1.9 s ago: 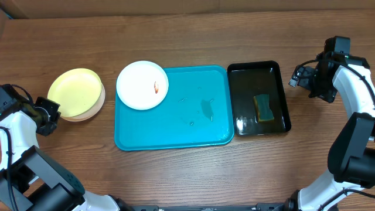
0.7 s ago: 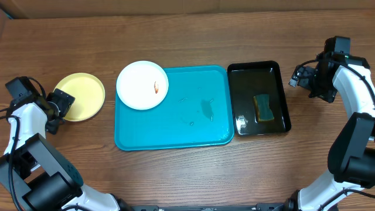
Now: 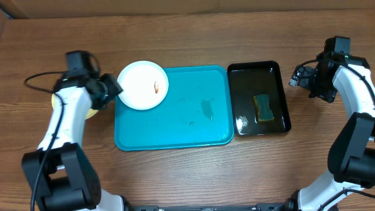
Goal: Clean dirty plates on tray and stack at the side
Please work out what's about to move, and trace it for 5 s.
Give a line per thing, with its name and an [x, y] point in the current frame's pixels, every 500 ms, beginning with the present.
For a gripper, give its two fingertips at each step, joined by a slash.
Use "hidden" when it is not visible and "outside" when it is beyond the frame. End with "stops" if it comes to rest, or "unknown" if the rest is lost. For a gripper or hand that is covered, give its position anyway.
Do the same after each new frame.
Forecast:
white plate: [142, 85] [142, 85] [151, 92] [173, 104] [175, 104] [175, 104] [179, 104] [174, 107] [175, 105] stops
robot's left gripper: [106, 98]/[119, 88] [115, 103]/[122, 98] [129, 105]/[129, 105] [148, 118]/[162, 112] [148, 101]/[162, 96] [144, 103]/[155, 100] [153, 105]/[155, 104] [149, 117]/[151, 116] [147, 113]/[151, 111] [149, 112]/[156, 110] [141, 114]/[164, 109]
robot's right gripper: [292, 86]/[318, 96] [292, 86]/[318, 96] [292, 86]/[318, 96] [292, 86]/[318, 96] [292, 86]/[318, 96] [292, 86]/[318, 96] [292, 86]/[318, 96] [292, 86]/[318, 96] [292, 86]/[318, 95] [270, 97]/[288, 105] [251, 118]/[272, 117]

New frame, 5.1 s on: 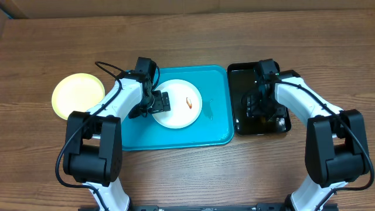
robot's right gripper: [253, 117]/[274, 116] [248, 118]/[267, 119] [250, 111]/[272, 111] [259, 118]/[261, 118] [247, 114]/[274, 115] [253, 105]/[264, 105] [247, 102]/[268, 102] [248, 115]/[275, 115] [252, 122]/[273, 122] [251, 112]/[271, 112] [263, 107]/[263, 107]

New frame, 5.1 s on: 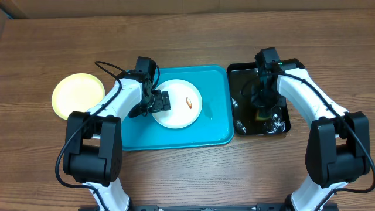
white plate: [176, 104] [178, 103] [182, 104] [185, 106] [185, 107] [187, 107] stops
green and yellow sponge: [262, 108] [262, 109] [260, 106] [259, 102] [253, 98] [230, 97] [207, 96] hidden hidden hidden hidden
robot's left gripper: [140, 113]/[166, 108] [154, 107]/[154, 107] [159, 110]/[159, 110] [161, 109]/[161, 109] [159, 116]/[163, 115] [163, 114]/[163, 114] stops
robot's right gripper: [263, 108]/[263, 108] [261, 108]/[261, 108] [258, 107]/[258, 107] [259, 100]/[259, 100] [254, 98]/[254, 98] [228, 87]/[228, 87] [205, 97]/[206, 97] [206, 99]/[206, 99] [204, 104]/[210, 101] [207, 104]/[207, 104] [200, 108]/[200, 108]

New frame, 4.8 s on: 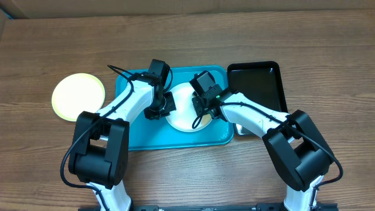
white plate: [190, 107] [190, 107] [190, 107] [190, 107] [190, 107] [190, 107] [191, 107] [191, 106] [188, 105] [185, 103] [187, 96]
green and yellow sponge: hidden [186, 105] [220, 101] [255, 97] [258, 103] stops
robot's left gripper: [166, 114]/[166, 114] [166, 114]/[166, 114] [166, 114]/[166, 114] [166, 114]/[166, 114] [166, 114]/[166, 114] [166, 113]/[166, 113] [166, 113]/[167, 113] [167, 113]/[167, 113] [167, 112]/[167, 112] [163, 109]/[163, 109] [157, 99]/[157, 99]
robot's right gripper: [205, 106]/[205, 106] [188, 114]/[188, 114] [214, 86]/[214, 86] [258, 99]/[258, 99] [252, 105]/[269, 105] [255, 105]/[265, 105] [249, 101]/[267, 100] [244, 102]/[269, 102] [252, 114]/[269, 113] [257, 86]/[285, 85] [280, 83]/[309, 86]

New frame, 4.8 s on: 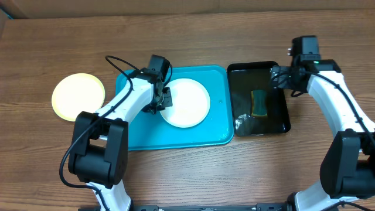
white plate: [184, 103] [192, 87] [201, 72] [225, 72] [238, 67] [241, 61] [242, 56] [244, 50] [248, 47] [254, 53] [230, 63]
robot's left gripper: [159, 106]/[159, 106] [157, 89]/[158, 89] [171, 69]/[171, 69] [199, 67]/[199, 67] [214, 61]/[214, 61] [217, 54]/[218, 54] [224, 51]/[224, 51] [224, 44]/[224, 44] [233, 45]/[233, 45] [237, 46]/[237, 46] [208, 54]/[208, 54]
robot's right gripper: [276, 83]/[305, 85] [280, 83]/[309, 86] [280, 83]/[309, 86] [280, 83]/[309, 86] [280, 83]/[309, 86] [280, 83]/[309, 86] [291, 77]/[320, 83] [312, 80]/[338, 93] stops

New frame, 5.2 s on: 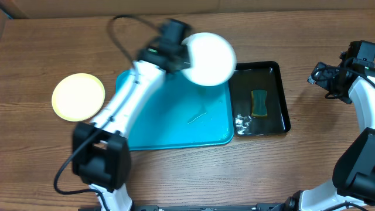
white plate: [208, 59] [115, 72] [75, 91] [78, 96] stops
robot's left gripper: [180, 58]/[180, 58] [91, 86]/[91, 86] [51, 107]/[51, 107] [52, 111]/[52, 111] [72, 115]/[84, 102] [102, 111]/[117, 102] [104, 115]/[123, 104] [102, 116]/[126, 103] stops

